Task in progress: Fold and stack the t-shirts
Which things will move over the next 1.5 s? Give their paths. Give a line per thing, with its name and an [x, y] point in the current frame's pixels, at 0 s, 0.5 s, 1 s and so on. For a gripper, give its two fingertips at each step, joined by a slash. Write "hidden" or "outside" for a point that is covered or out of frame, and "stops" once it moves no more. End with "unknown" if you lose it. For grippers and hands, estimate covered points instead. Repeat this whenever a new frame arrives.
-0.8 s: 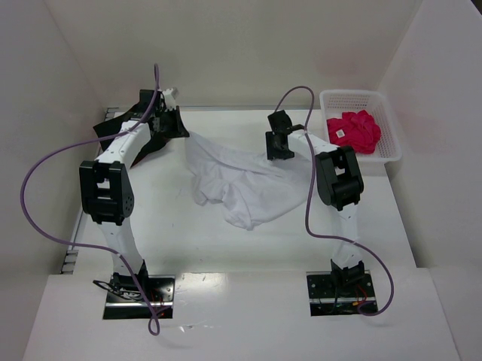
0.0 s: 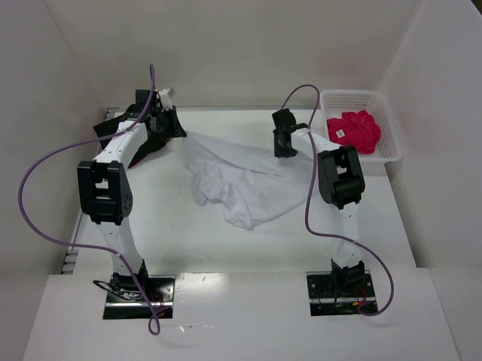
white t-shirt: [249, 180] [248, 176] [230, 146] [237, 90]
robot's left gripper: [185, 135]/[185, 135] [184, 135]/[184, 135] [162, 92]/[162, 92] [125, 59]/[125, 59]
robot's right gripper: [280, 156]/[287, 156] [284, 156]/[284, 156] [305, 84]/[305, 84] [362, 36]/[362, 36]

